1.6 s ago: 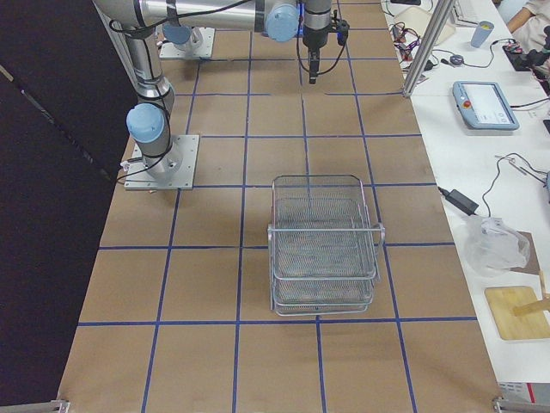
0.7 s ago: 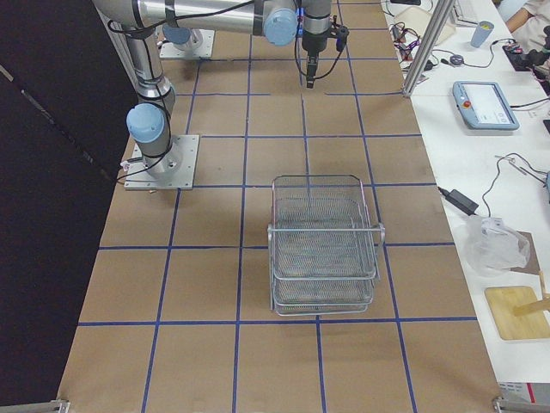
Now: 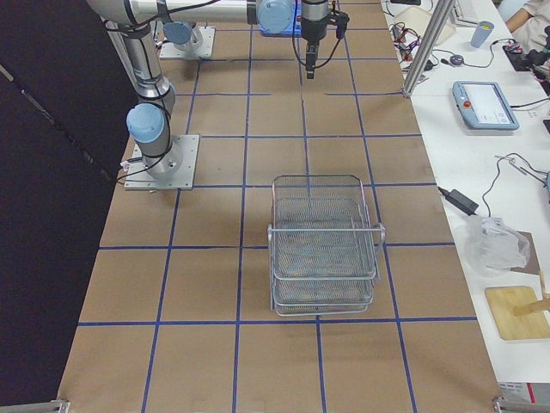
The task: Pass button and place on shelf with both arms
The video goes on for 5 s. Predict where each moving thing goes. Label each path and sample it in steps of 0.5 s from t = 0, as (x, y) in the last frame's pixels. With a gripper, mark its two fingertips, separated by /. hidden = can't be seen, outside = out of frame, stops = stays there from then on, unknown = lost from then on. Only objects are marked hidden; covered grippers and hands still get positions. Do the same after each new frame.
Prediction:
robot's left gripper: outside outside outside outside outside outside (296, 1)/(313, 0) (295, 12)/(311, 11) (293, 16)/(309, 16) (292, 18)/(308, 19) (292, 20)/(305, 21)
robot's right gripper: (314, 62)/(310, 79) (308, 51)/(309, 69) (306, 51)/(307, 69) (305, 53)/(307, 71) (304, 55)/(306, 72) stops

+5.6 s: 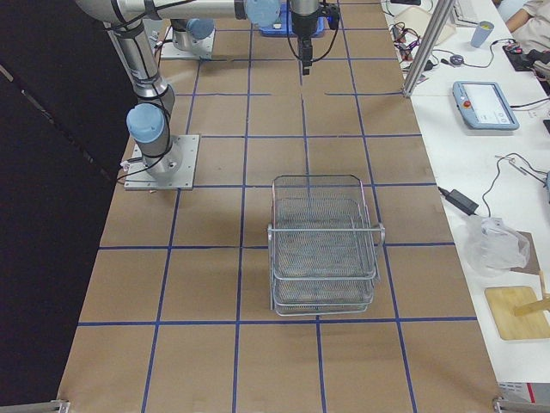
robot's left gripper: (294, 22)/(304, 22) (294, 23)/(303, 23) (293, 22)/(300, 22) (296, 14)/(304, 14) (309, 13)/(317, 13) (309, 25)/(318, 25) (302, 37)/(312, 37) (294, 49)/(304, 49) (288, 54)/(298, 55) stops
robot's right gripper: (303, 59)/(306, 75) (306, 56)/(309, 72) (302, 56)/(305, 73) (298, 52)/(300, 71) (295, 55)/(297, 72) (294, 57)/(297, 75) (290, 59)/(303, 74) (283, 60)/(305, 71) (279, 64)/(304, 68) (279, 62)/(304, 63) (276, 62)/(301, 62)

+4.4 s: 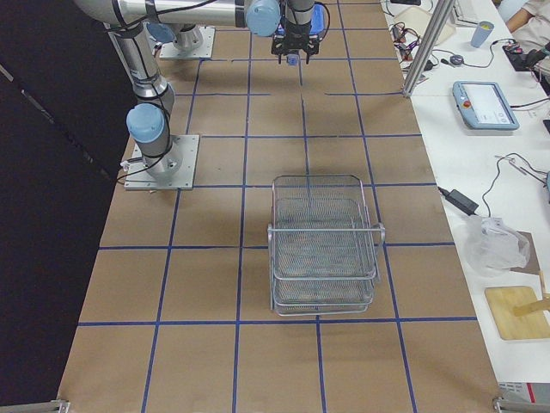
red and blue push button: (293, 59) (293, 57) (293, 57) (293, 56) (293, 55) (294, 55) (295, 59) (297, 65) (302, 104) (303, 135) (303, 161)
robot's left gripper: (286, 56)/(296, 57) (285, 56)/(295, 57) (286, 55)/(296, 56) (286, 54)/(296, 55) (286, 54)/(296, 54) (286, 53)/(296, 53) (282, 50)/(299, 50) (288, 44)/(309, 43) (303, 26)/(321, 24) outside/(309, 1) outside
robot's right gripper: (281, 62)/(306, 63) (276, 62)/(301, 62) (276, 61)/(301, 62) (277, 57)/(302, 57) (286, 58)/(300, 58) (288, 59)/(299, 58) (288, 59)/(299, 59) (291, 67)/(302, 67) (297, 108)/(309, 109) (298, 158)/(311, 160) (292, 192)/(305, 195)

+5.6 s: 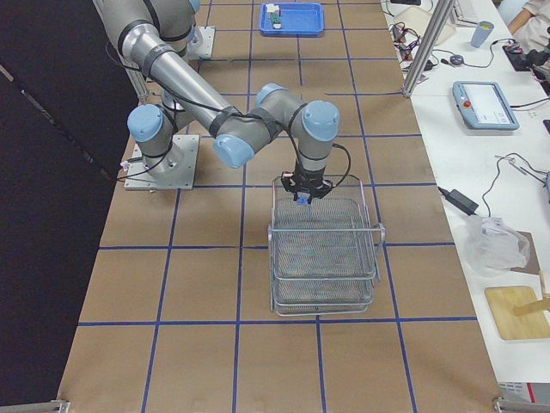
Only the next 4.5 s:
robot's right gripper: (295, 199)/(308, 202) (297, 198)/(312, 201) (285, 170)/(313, 177) (275, 118)/(302, 127) (272, 62)/(294, 75) (273, 42)/(285, 58) (270, 44)/(276, 60) (286, 56)/(289, 71) (293, 52)/(295, 68) (293, 52)/(295, 69)

